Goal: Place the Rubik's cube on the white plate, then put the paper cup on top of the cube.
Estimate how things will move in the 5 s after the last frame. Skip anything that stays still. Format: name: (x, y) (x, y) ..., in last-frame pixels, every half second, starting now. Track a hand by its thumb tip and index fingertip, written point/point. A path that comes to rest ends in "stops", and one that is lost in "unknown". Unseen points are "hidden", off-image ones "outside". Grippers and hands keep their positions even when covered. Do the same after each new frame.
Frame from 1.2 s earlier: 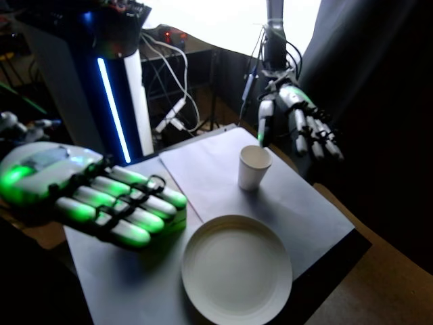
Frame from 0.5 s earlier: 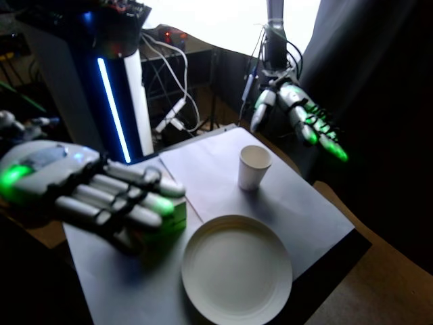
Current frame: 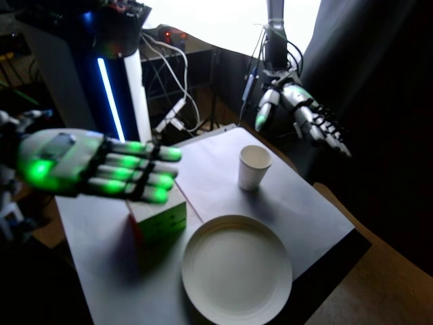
Rubik's cube: (156, 212) (156, 212) (156, 212) (155, 208) (157, 200) (179, 207) (225, 239) (235, 264) (242, 276) stops
left robot hand: (127, 173)/(179, 154) (139, 186)/(189, 173) (144, 194)/(193, 194) (143, 191)/(192, 194) (143, 183)/(193, 182) (163, 185)/(218, 182) (212, 214)/(270, 218) (223, 232)/(283, 243) (222, 225)/(291, 224) (183, 194)/(243, 194) (129, 186)/(163, 196)
right robot hand: (259, 129)/(319, 144) (258, 131)/(322, 144) (258, 131)/(321, 145) (258, 132)/(319, 145) (258, 133)/(319, 146) (259, 133)/(320, 145) (260, 134)/(321, 147) (262, 136)/(320, 145) (263, 137)/(324, 145) (259, 134)/(321, 143) (249, 127)/(309, 136)

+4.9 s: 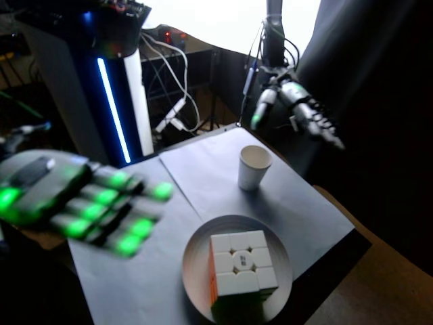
white paper cup: (254, 167) (254, 167) (253, 167) (251, 161) (255, 152) (271, 166) (263, 195) (255, 224) (252, 228) stops
left robot hand: (132, 184)/(169, 191) (116, 195)/(140, 216) (113, 198)/(134, 220) (115, 198)/(137, 219) (116, 198)/(139, 218) (120, 197)/(146, 213) (121, 197)/(146, 216) (122, 198)/(146, 219) (121, 198)/(145, 221) (120, 198)/(145, 220) (119, 187)/(140, 204)
right robot hand: (254, 127)/(315, 134) (232, 127)/(283, 142) (230, 152)/(272, 174) (233, 154)/(258, 168) (240, 146)/(260, 148) (252, 158)/(274, 159) (243, 182)/(268, 197) (235, 206)/(263, 236) (228, 202)/(272, 245) (225, 181)/(288, 223) (239, 127)/(309, 123)

